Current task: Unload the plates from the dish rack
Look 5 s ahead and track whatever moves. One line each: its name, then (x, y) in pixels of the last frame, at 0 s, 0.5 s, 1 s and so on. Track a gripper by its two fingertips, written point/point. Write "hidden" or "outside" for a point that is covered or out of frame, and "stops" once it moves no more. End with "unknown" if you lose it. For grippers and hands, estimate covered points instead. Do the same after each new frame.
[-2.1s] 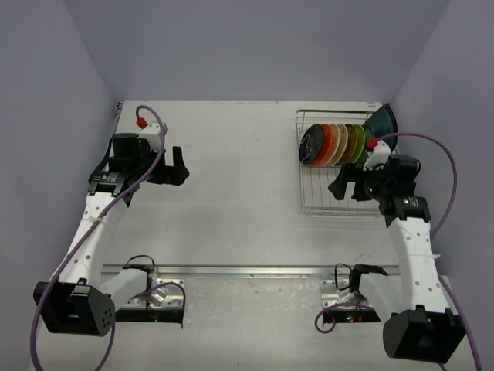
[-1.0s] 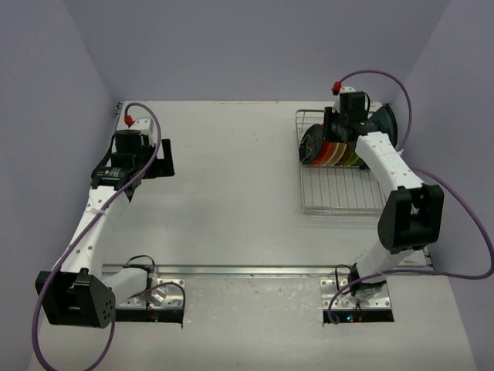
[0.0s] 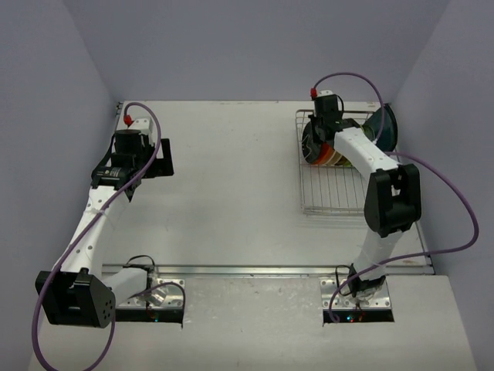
black plate: (312, 142) (308, 121) (267, 142) (249, 161) (202, 151) (159, 142) (152, 144) (150, 147) stops
orange plate: (320, 145) (320, 145) (320, 145) (320, 145) (320, 145) (320, 145) (320, 145) (320, 145) (320, 145) (322, 141) (325, 132)
robot's left gripper: (141, 166)/(170, 166) (145, 160)/(173, 163) (204, 151)/(219, 160) (233, 163)/(237, 165) (177, 132)/(177, 132) (153, 151)/(154, 151) (139, 157)/(145, 153) (128, 160)/(137, 155) (137, 138)/(149, 136) (131, 131)/(145, 128) (131, 131)/(150, 128)
robot's right gripper: (321, 137)/(321, 137) (329, 109)/(329, 109) (284, 138)/(284, 138) (266, 152)/(266, 152) (272, 149)/(293, 144) (289, 148)/(312, 147) (300, 149)/(323, 150) (307, 148)/(331, 147) (321, 139)/(332, 138) (326, 136)/(334, 136) (332, 134)/(332, 134)

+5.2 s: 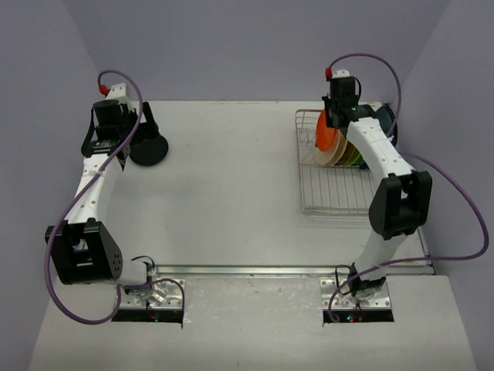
orange plate: (326, 129) (294, 94) (264, 121) (202, 137) (148, 144) (145, 150) stops
robot's left gripper: (132, 131)/(157, 127) (201, 119)/(219, 128) (243, 129)/(247, 131) (178, 126)/(178, 126) (136, 156)/(136, 156) (133, 153)/(133, 153) (120, 161)/(137, 149) (104, 113)/(135, 112) (113, 113)/(145, 113) stops
robot's right gripper: (335, 119)/(335, 119) (314, 88)/(314, 88) (280, 124)/(280, 124) (284, 125)/(306, 124) (302, 144)/(326, 143) (301, 146)/(326, 146) (307, 145)/(332, 144) (319, 146)/(339, 146) (324, 140)/(339, 140) (329, 135)/(342, 135) (336, 139)/(339, 139)

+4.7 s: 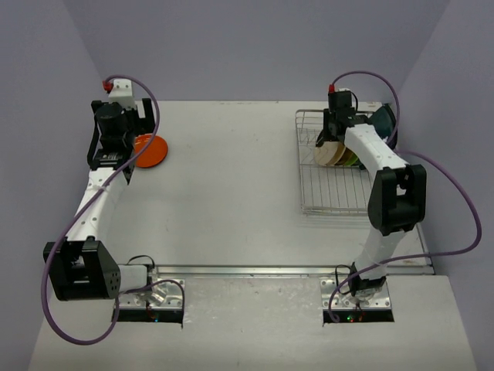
cream plate with dark patch: (327, 145) (327, 144) (320, 90) (272, 118) (245, 134) (162, 139) (144, 142) (146, 150) stops
robot's left gripper: (115, 114)/(147, 114) (116, 112)/(148, 113) (154, 94)/(181, 102) (234, 124)/(248, 135) (234, 131)/(234, 131) (141, 140)/(141, 140) (135, 151)/(137, 149) (108, 146)/(131, 137) (115, 107)/(146, 106) (142, 112)/(173, 114) (141, 112)/(172, 114)
robot's right gripper: (331, 136)/(340, 136) (339, 134)/(339, 134) (339, 84)/(339, 84) (288, 112)/(288, 112) (277, 121)/(296, 114) (299, 136)/(324, 132) (306, 139)/(332, 135) (312, 138)/(340, 134) (318, 140)/(346, 138) (326, 144)/(352, 143) (325, 142)/(346, 141)

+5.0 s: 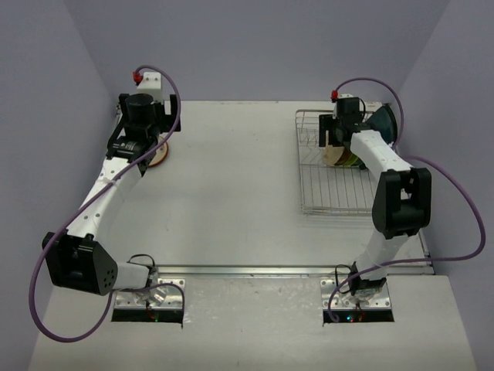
beige plate with small motifs: (336, 145) (335, 143) (342, 136) (315, 116) (277, 144) (202, 127) (132, 141) (144, 151) stops
robot's left gripper: (141, 112)/(172, 114) (142, 113)/(173, 115) (144, 113)/(175, 116) (207, 123)/(227, 135) (245, 149)/(254, 155) (210, 136)/(210, 136) (125, 151)/(125, 151) (125, 164)/(133, 158) (123, 134)/(150, 134) (172, 127)/(199, 139) (175, 130)/(202, 142)
robot's right gripper: (325, 142)/(346, 141) (339, 141)/(342, 141) (353, 130)/(353, 130) (339, 106)/(339, 106) (285, 145)/(285, 145) (281, 146)/(301, 140) (295, 146)/(320, 141) (293, 149)/(318, 145) (300, 147)/(326, 143) (330, 145)/(358, 145) (331, 145)/(355, 145)

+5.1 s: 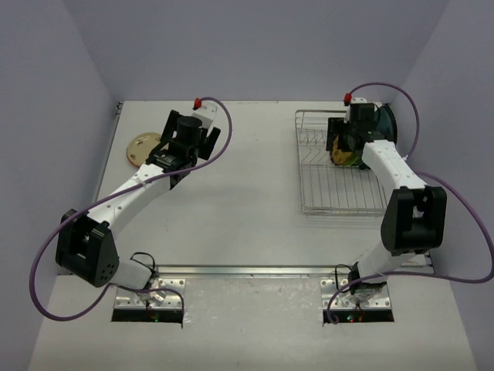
yellow patterned plate with brown rim: (343, 145) (343, 145) (343, 145) (345, 144) (344, 136) (337, 121) (304, 132) (267, 144) (226, 133) (191, 130) (161, 143)
robot's left gripper: (175, 130)/(202, 142) (175, 129)/(201, 141) (175, 128)/(201, 140) (175, 125)/(202, 138) (175, 123)/(202, 135) (202, 127)/(227, 139) (240, 133)/(257, 143) (254, 141)/(260, 145) (254, 149)/(254, 149) (145, 129)/(145, 129) (127, 152)/(127, 152)
robot's right gripper: (332, 145)/(356, 145) (337, 142)/(358, 143) (349, 142)/(359, 143) (358, 138)/(358, 138) (360, 120)/(360, 120) (353, 110)/(353, 110) (318, 120)/(318, 120) (300, 133)/(300, 133) (294, 134)/(300, 132) (296, 137)/(319, 133) (301, 143)/(325, 139)

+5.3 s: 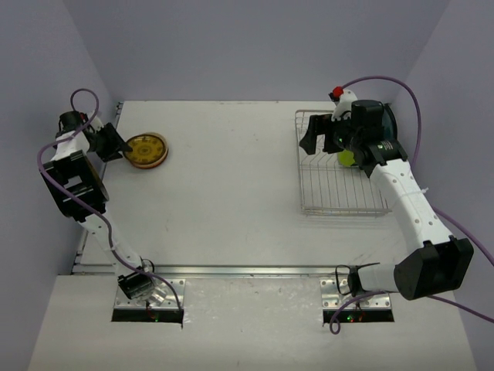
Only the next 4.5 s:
lime green plate: (351, 145) (351, 145) (351, 145) (351, 145) (353, 144) (353, 127) (318, 127) (263, 157) (234, 148) (144, 134)
robot's left gripper: (125, 154)/(132, 150) (119, 132)/(146, 132) (166, 124)/(194, 135) (166, 128)/(194, 138) (166, 128)/(194, 138) (167, 128)/(195, 137) (207, 121)/(230, 135) (246, 153)/(254, 162) (212, 142)/(212, 142) (135, 143)/(135, 143)
robot's right gripper: (301, 143)/(326, 139) (315, 140)/(342, 138) (348, 145)/(366, 147) (351, 146)/(365, 148) (357, 145)/(362, 146) (371, 132)/(371, 132) (345, 112)/(345, 112) (284, 152)/(284, 152) (278, 155)/(299, 146) (289, 151)/(312, 144)

